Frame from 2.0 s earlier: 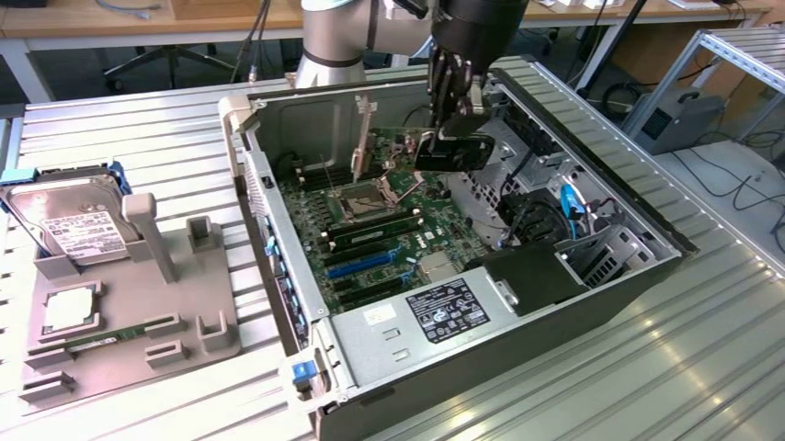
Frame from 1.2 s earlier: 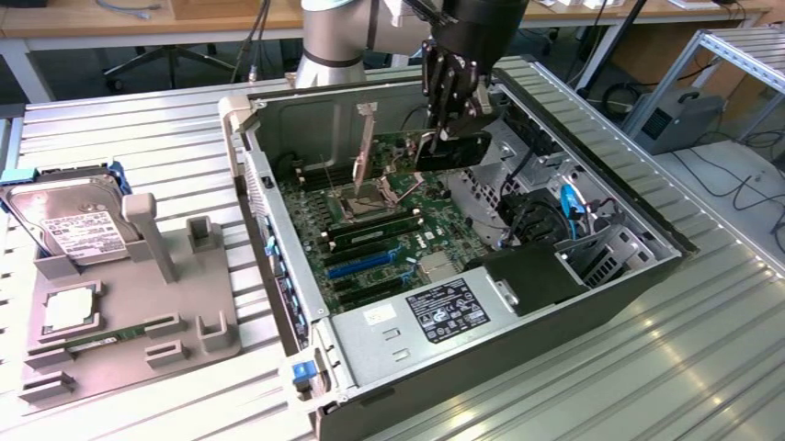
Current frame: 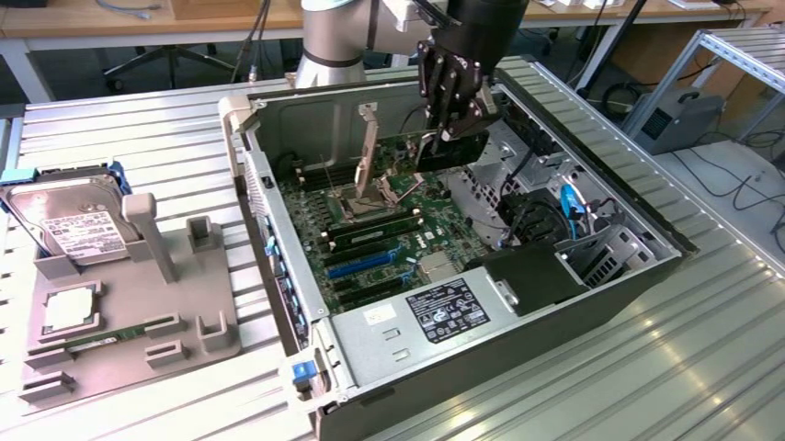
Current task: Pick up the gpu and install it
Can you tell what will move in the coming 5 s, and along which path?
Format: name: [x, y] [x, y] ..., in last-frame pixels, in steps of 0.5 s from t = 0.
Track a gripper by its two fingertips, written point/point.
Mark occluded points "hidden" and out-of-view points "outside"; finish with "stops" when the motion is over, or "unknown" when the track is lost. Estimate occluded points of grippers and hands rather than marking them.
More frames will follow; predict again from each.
graphics card: [426, 151] [426, 153] [427, 156] [428, 158] [428, 160] [428, 162] [428, 163] [428, 165] [428, 167] stops
gripper: [432, 140]/[439, 150] [433, 142]/[440, 152] [434, 144]/[441, 154] [434, 147]/[441, 157] [435, 149]/[442, 159] [435, 151]/[441, 161] [434, 152]/[441, 162] [434, 153]/[441, 163] [434, 155]/[440, 165] stops

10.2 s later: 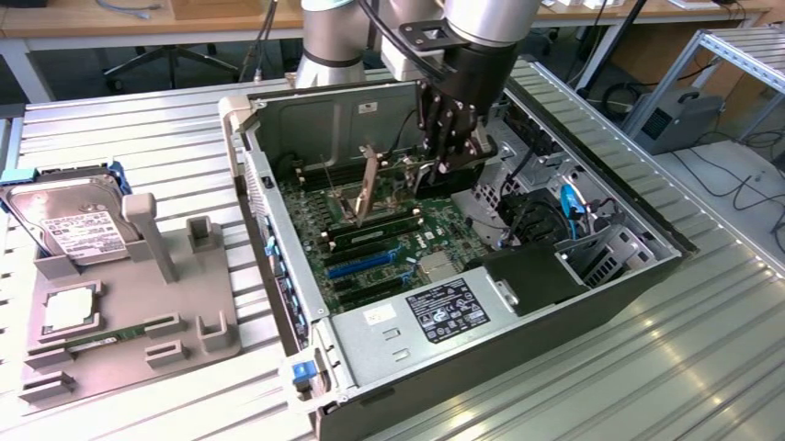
graphics card: [422, 181] [422, 182] [421, 183] [421, 184] [420, 185] [419, 187] [417, 189] [414, 191] [410, 194] [406, 196] [403, 199]
gripper: [429, 170]/[436, 180] [429, 171]/[435, 180] [429, 171]/[435, 181] [429, 173]/[435, 182] [428, 174]/[434, 183] [426, 176]/[433, 186] [423, 178]/[429, 188] [419, 181]/[425, 190] [415, 183]/[422, 193] [413, 186]/[419, 195] [411, 187]/[417, 198]

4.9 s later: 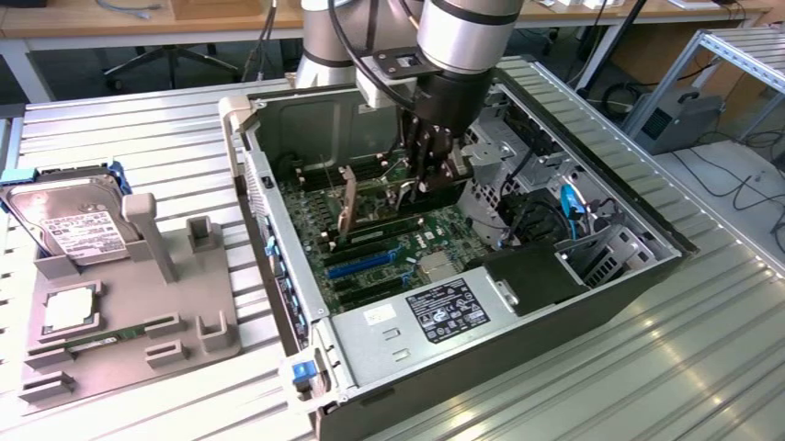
graphics card: [404, 198] [401, 200] [399, 202] [396, 203] [393, 206] [389, 209] [385, 213] [382, 216] [380, 218] [377, 220] [373, 221]
gripper: [411, 187]/[417, 197] [410, 188]/[416, 199] [407, 189]/[413, 200] [405, 191]/[411, 201] [401, 193]/[407, 203] [397, 196]/[402, 207] [393, 202]/[399, 212] [389, 205]/[395, 216] [387, 208]/[392, 218] [384, 209]/[389, 220] [381, 211]/[387, 222]

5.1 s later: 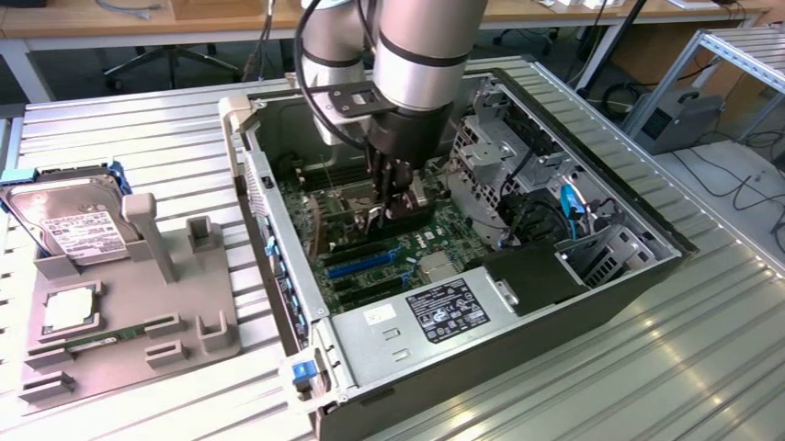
graphics card: [373, 222] [370, 224] [367, 226] [364, 228] [364, 231] [364, 234] [363, 237] [363, 239] stops
gripper: [380, 212]/[386, 222] [377, 213]/[382, 224] [374, 215]/[379, 225] [371, 217]/[376, 227] [369, 219]/[374, 229] [370, 221]/[375, 231] [372, 226]/[377, 236] [372, 229]/[377, 239] stops

